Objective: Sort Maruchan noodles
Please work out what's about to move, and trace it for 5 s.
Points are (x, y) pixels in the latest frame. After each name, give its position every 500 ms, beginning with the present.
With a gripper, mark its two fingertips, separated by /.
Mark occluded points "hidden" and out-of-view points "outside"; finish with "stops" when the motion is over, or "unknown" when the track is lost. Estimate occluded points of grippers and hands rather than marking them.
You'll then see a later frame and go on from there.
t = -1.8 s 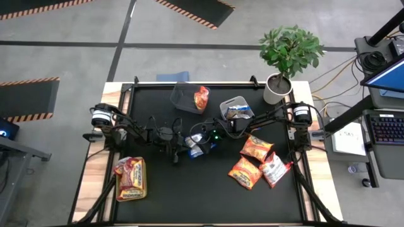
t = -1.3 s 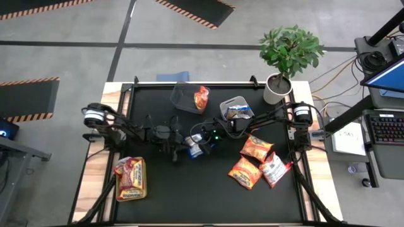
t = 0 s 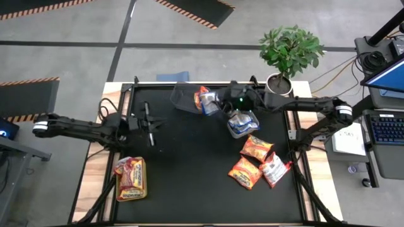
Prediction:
blue and white snack packet: (210, 103) (218, 105) (226, 107) (233, 109) (234, 110) (233, 109) stops
right gripper: (214, 104)/(214, 102) (221, 107)/(221, 105) (228, 110)/(228, 108) (234, 112)/(235, 110) (236, 113)/(239, 111) (235, 113)/(238, 111) (232, 111)/(236, 109) (229, 108)/(232, 106) (229, 108)/(232, 106) (230, 111)/(232, 109) (230, 113)/(232, 111)

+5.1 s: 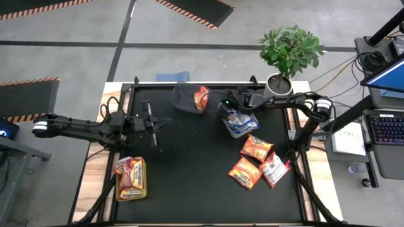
orange snack bag: (245, 173) (245, 173) (245, 173) (245, 173) (245, 173) (229, 164) (216, 156) (211, 153) stops
left gripper: (172, 120)/(172, 119) (172, 120)/(172, 119) (172, 120)/(172, 118) (171, 119)/(171, 118) (171, 119)/(171, 117) (171, 119)/(171, 117) (172, 122)/(172, 120) (178, 131)/(178, 128) (190, 140)/(192, 132) (195, 144)/(196, 136) (200, 149)/(201, 141)
right gripper: (230, 113)/(232, 111) (227, 110)/(229, 108) (218, 124)/(218, 118) (228, 151)/(227, 142) (238, 178)/(236, 165) (228, 167)/(227, 160) (220, 158)/(220, 155) stops

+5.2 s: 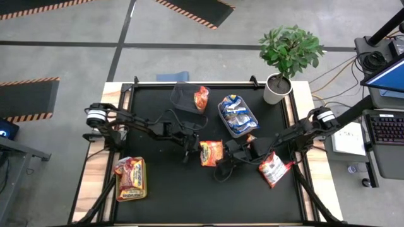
orange snack bag: (211, 153) (211, 153) (210, 153) (210, 153) (209, 153) (208, 153) (206, 148) (204, 142) stops
left gripper: (201, 151)/(203, 143) (202, 151)/(204, 143) (202, 151)/(204, 144) (199, 150)/(201, 141) (196, 149)/(198, 137) (192, 147)/(195, 133) (192, 144)/(195, 131) (192, 141)/(195, 129) (196, 144)/(199, 133) (199, 143)/(199, 140) (198, 140)/(198, 137)
right gripper: (221, 156)/(220, 153) (220, 156)/(219, 153) (219, 156)/(218, 154) (217, 157)/(217, 154) (215, 157)/(215, 154) (213, 157)/(213, 154) (212, 153)/(212, 150) (212, 147)/(213, 145) (213, 146)/(213, 143) (213, 145)/(214, 143) (211, 147)/(215, 137)

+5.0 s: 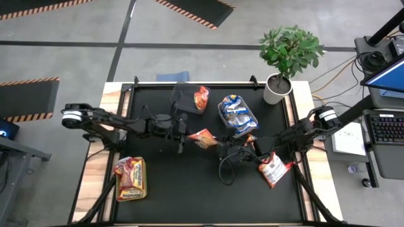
orange snack bag: (203, 139) (194, 112) (176, 84) (178, 88) (179, 91) stops
left gripper: (198, 140)/(198, 137) (187, 115)/(186, 113) (174, 90)/(172, 88) (178, 92)/(177, 90) (182, 94)/(182, 92) (182, 96)/(184, 91) (184, 106)/(184, 99) (185, 117)/(183, 107) (185, 124)/(183, 112) (184, 125)/(182, 114) (184, 127)/(182, 117)
right gripper: (211, 147)/(215, 137) (217, 143)/(215, 132) (223, 134)/(222, 123) (222, 131)/(222, 120) (221, 129)/(222, 116) (220, 128)/(222, 115) (225, 132)/(226, 119) (230, 135)/(231, 123) (235, 140)/(236, 129) (242, 147)/(241, 138) (244, 152)/(243, 146)

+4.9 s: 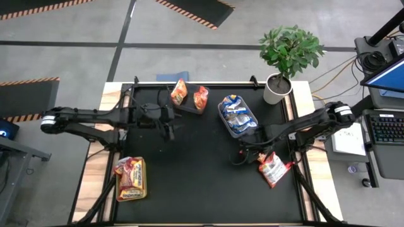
orange snack bag: (256, 148) (238, 151) (210, 153) (203, 154) (203, 153) (204, 152) (206, 150) (207, 150) (207, 150) (209, 152) (210, 153)
left gripper: (184, 126)/(182, 115) (184, 132)/(183, 122) (187, 141)/(186, 131) (186, 150)/(187, 139) (188, 153)/(190, 143) (191, 152)/(191, 144) (189, 149)/(189, 143) (190, 146)/(189, 141) (195, 148)/(195, 143) (202, 151)/(201, 146) (205, 151)/(204, 148)
right gripper: (247, 152)/(246, 145) (235, 151)/(235, 148) (216, 152)/(215, 150) (209, 152)/(209, 150) stops

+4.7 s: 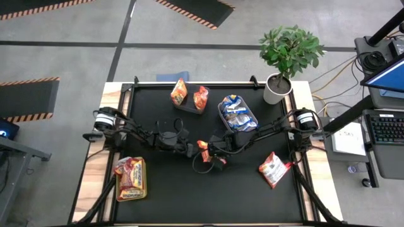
orange snack bag: (210, 153) (210, 153) (208, 153) (206, 149) (198, 136) (189, 116) (181, 97) (184, 96) (185, 95) stops
left gripper: (204, 151)/(203, 147) (205, 151)/(205, 148) (204, 150)/(204, 148) (201, 148)/(201, 146) (193, 137)/(193, 134) (185, 116)/(186, 113) (178, 95)/(179, 92) (180, 94)/(181, 92) (180, 94)/(182, 92) (181, 94)/(182, 92) (178, 97)/(186, 92)

